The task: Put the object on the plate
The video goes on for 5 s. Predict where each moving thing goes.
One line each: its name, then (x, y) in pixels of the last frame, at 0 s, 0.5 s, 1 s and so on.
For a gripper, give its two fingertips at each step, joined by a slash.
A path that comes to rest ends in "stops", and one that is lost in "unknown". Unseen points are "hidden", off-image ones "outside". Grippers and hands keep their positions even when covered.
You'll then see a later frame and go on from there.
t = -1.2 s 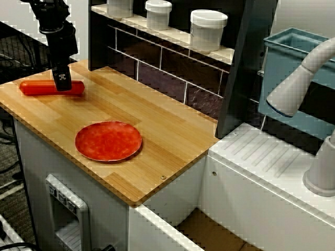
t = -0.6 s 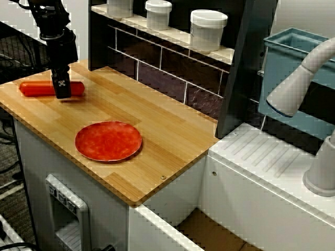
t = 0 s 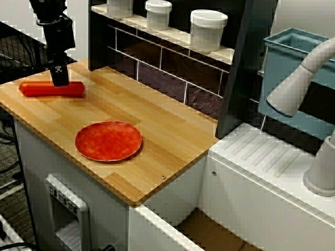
red toy sausage: (52, 88) (52, 88) (51, 88) (51, 88) (54, 69) (64, 62) (72, 75) (80, 93) (88, 111) (91, 118) (94, 124)
black robot gripper: (61, 86)/(61, 73) (57, 86)/(57, 74) (58, 90)/(58, 80) (58, 94)/(59, 86) (64, 76)/(65, 68) (72, 70)/(74, 62) (79, 84)/(84, 75) (86, 103)/(93, 93) (94, 123)/(102, 111) (97, 130)/(105, 118) (100, 136)/(108, 124)

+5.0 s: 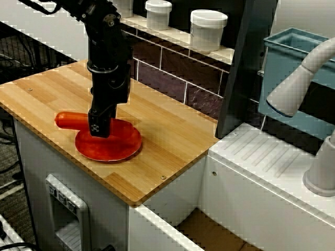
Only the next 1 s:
red toy sausage: (94, 124) (100, 132) (101, 131)
black robot gripper: (100, 136)/(108, 124) (101, 141)/(112, 124) (97, 134)/(108, 115)

